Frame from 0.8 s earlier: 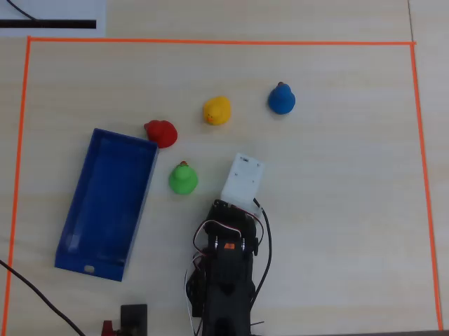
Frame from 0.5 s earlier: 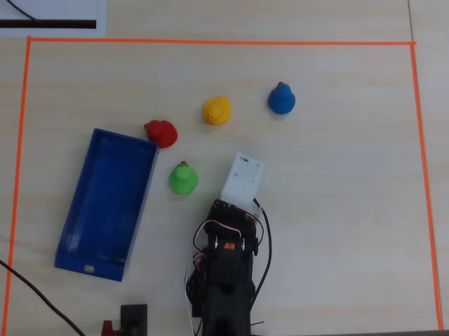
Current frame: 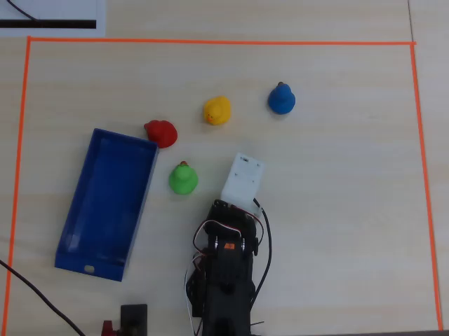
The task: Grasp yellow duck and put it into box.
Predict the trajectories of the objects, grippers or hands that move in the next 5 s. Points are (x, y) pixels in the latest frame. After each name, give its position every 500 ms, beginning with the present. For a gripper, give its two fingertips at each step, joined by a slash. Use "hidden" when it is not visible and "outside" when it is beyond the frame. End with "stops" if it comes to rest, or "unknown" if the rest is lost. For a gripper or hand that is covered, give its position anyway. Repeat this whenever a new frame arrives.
yellow rubber duck: (217, 111) (217, 111) (217, 111) (217, 111) (217, 111) hidden hidden hidden hidden (118, 230) (109, 211)
gripper: (229, 208)/(226, 207) (229, 208)/(226, 207) (228, 208)/(225, 206) (230, 203)/(223, 200) (226, 131)/(188, 111) (228, 125)/(194, 106) (227, 118)/(218, 113) (169, 137)/(164, 134) (124, 210)/(118, 209) (154, 170)/(102, 155) (228, 168)/(201, 154)

